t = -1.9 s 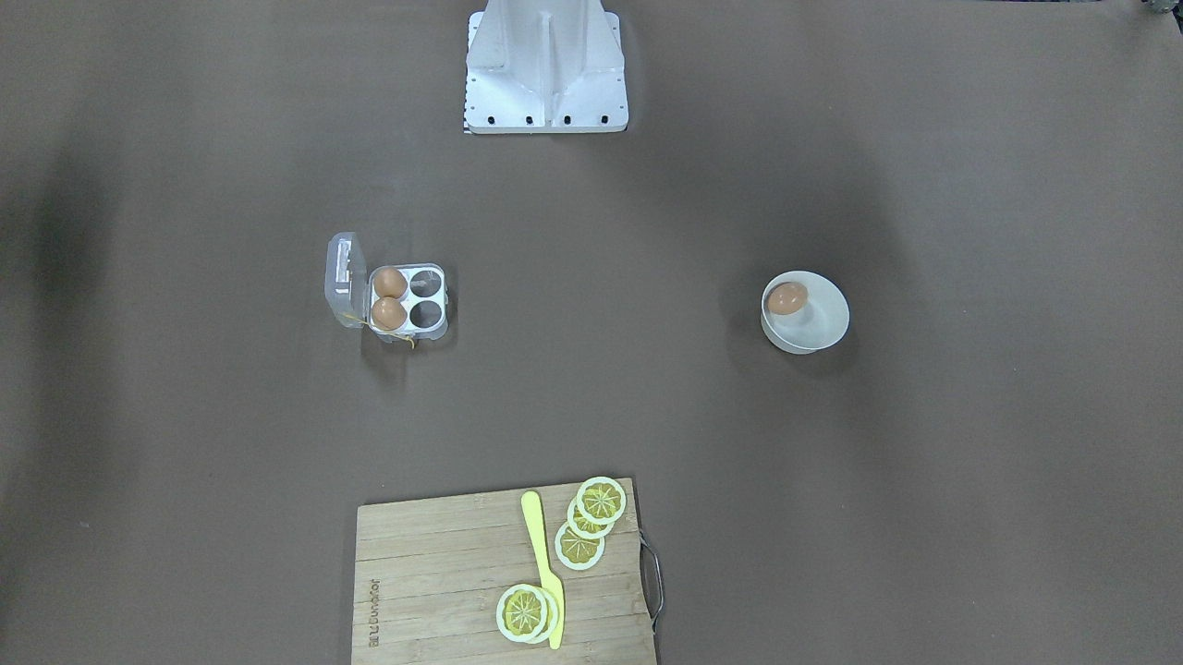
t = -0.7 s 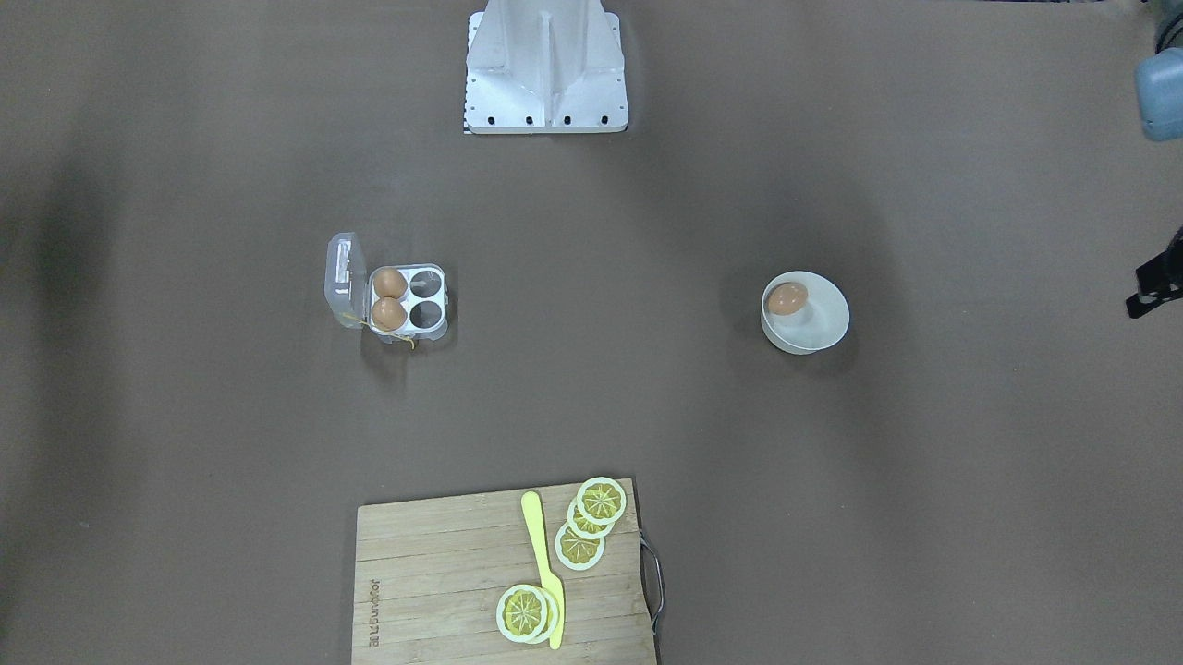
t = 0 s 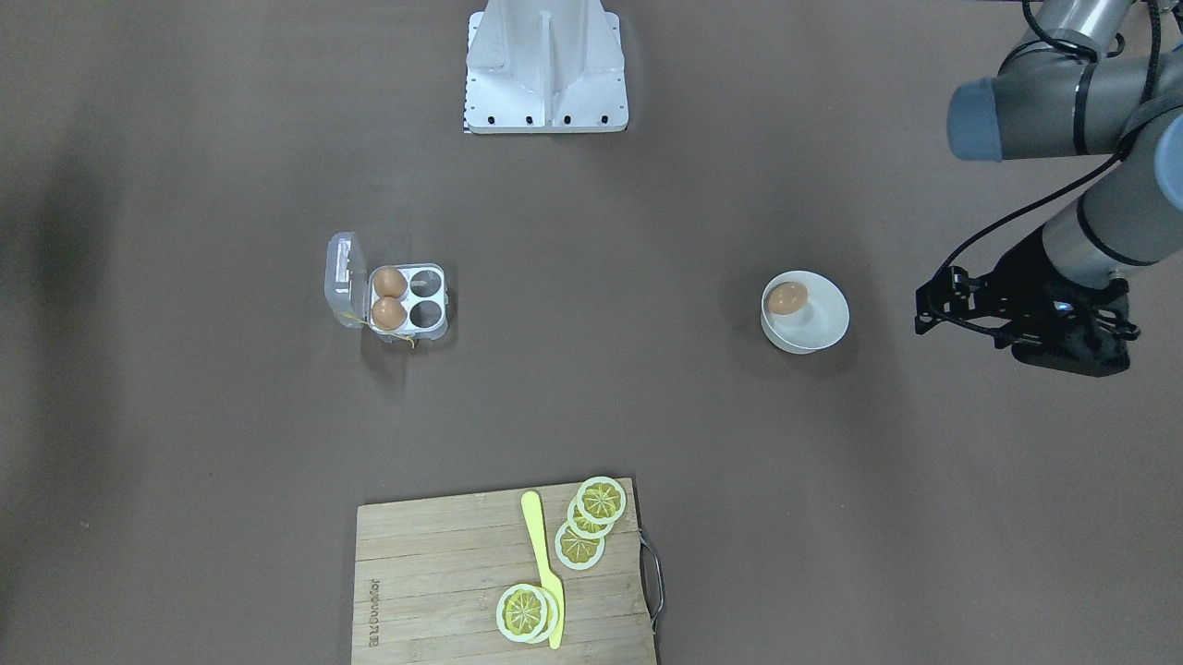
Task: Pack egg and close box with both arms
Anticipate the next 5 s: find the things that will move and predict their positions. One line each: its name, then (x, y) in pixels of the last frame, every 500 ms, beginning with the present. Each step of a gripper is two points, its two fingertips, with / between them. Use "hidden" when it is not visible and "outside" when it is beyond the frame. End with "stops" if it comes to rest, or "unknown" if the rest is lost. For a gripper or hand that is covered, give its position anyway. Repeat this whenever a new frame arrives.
robot's left gripper: (997, 342)/(923, 328) (902, 325)/(838, 306) (861, 319)/(803, 300) (835, 311)/(782, 290) (829, 310)/(782, 289) (831, 307)/(786, 287) (816, 301)/(775, 281) (812, 301)/(775, 283) stops

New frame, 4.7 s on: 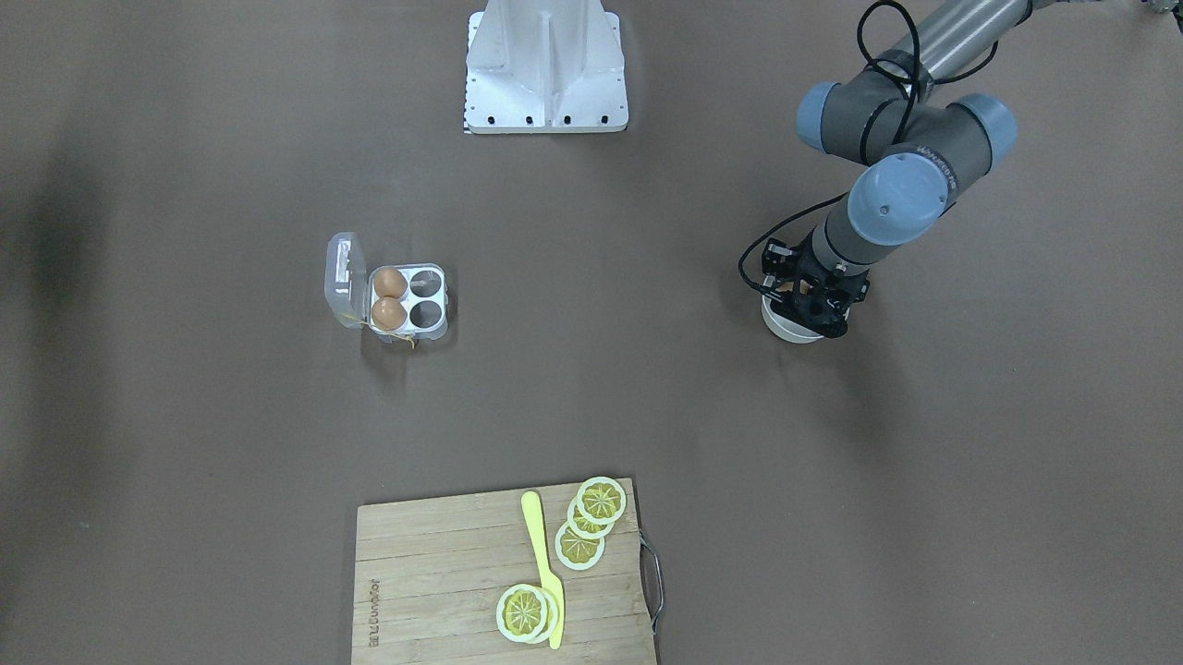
brown egg: (787, 297) (770, 297) (747, 297) (653, 289) (558, 282) (485, 280) (457, 289) (430, 298) (423, 295) (421, 290) (418, 285)
robot's left gripper: (807, 298)/(778, 284) (810, 296)/(780, 281) (763, 303)/(731, 287) (680, 289)/(646, 274) (571, 286)/(538, 272) (494, 285)/(461, 270) (452, 300)/(418, 285) (441, 311)/(407, 298) (441, 306)/(408, 293) (438, 295)/(406, 283) (436, 289)/(403, 276)

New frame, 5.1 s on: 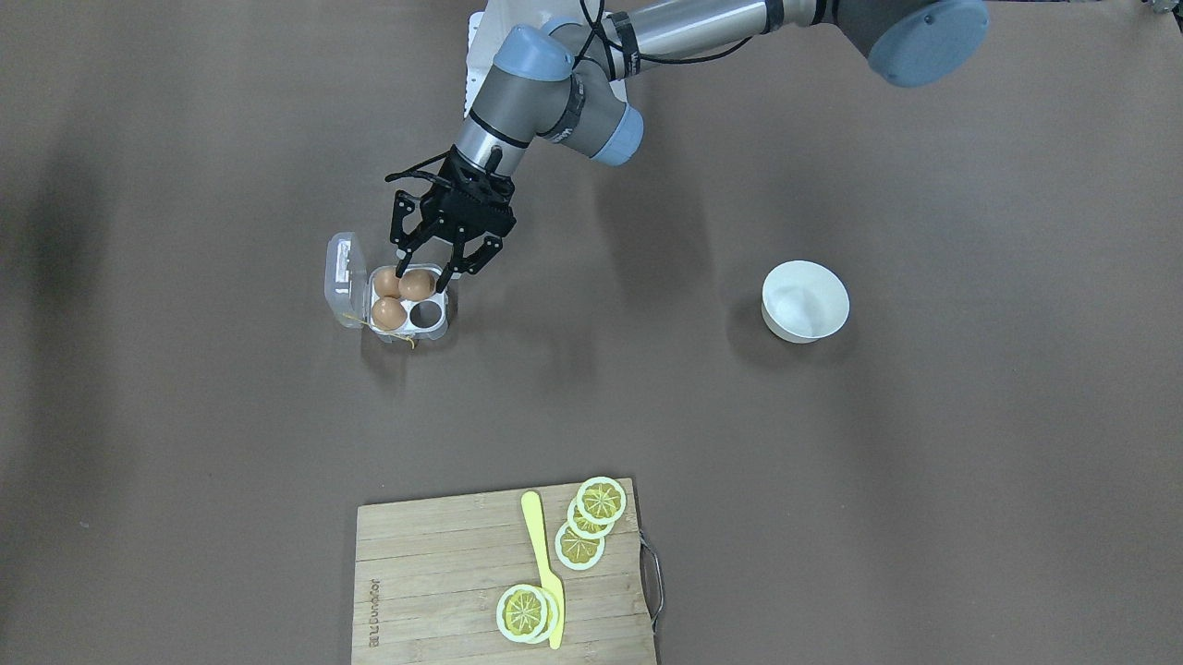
robot's left gripper: (437, 289)/(402, 275) (451, 288)/(391, 263) (460, 305)/(398, 279) (538, 347)/(475, 318) (748, 384)/(684, 354) (1021, 388)/(957, 359) (1130, 373)/(1068, 351) (1167, 372)/(1103, 352) stops
robot's right gripper: outside outside outside outside outside (15, 290)/outside (122, 262)/(42, 302) (189, 277)/(149, 305) (265, 283)/(233, 312) (303, 274)/(276, 303) (339, 267)/(315, 294)

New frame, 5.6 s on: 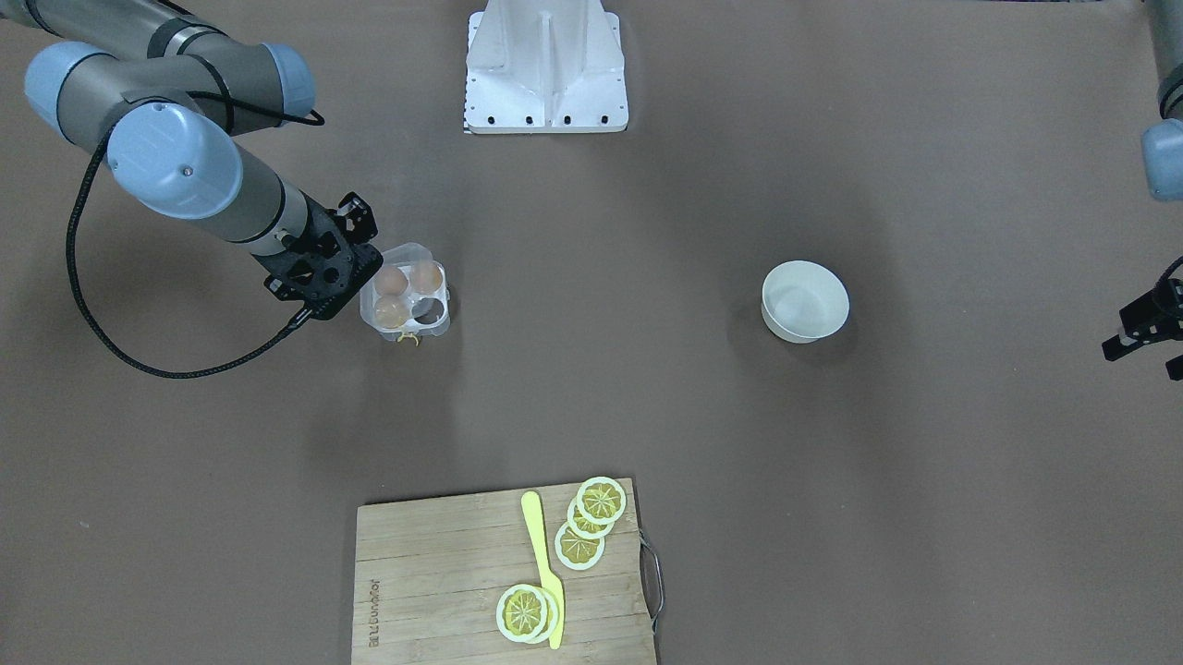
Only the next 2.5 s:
robot's left gripper: (1169, 373)/(1109, 355) (1168, 374)/(1108, 355) (1172, 375)/(1113, 358) outside outside outside
robot's right gripper: (367, 260)/(342, 286) (363, 265)/(328, 298) (199, 304)/(122, 346) outside outside outside

